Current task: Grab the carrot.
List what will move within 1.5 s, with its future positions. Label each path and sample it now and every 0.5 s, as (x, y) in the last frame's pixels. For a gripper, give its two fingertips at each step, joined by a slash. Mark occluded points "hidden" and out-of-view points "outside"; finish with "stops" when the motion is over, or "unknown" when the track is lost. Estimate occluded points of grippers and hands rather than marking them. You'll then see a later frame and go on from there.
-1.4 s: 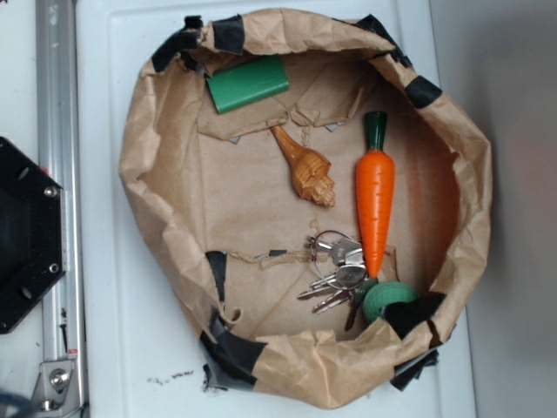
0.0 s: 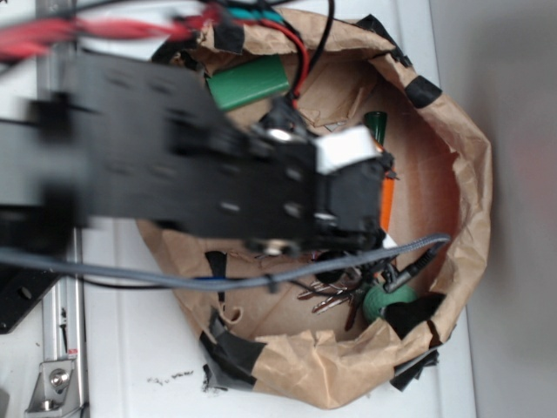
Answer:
orange toy carrot: (374, 192) (374, 192) (374, 192) (386, 193)
robot's right gripper: (311, 169)/(365, 238) (321, 173)/(375, 237) (353, 165)/(406, 223) (370, 173)/(421, 226)

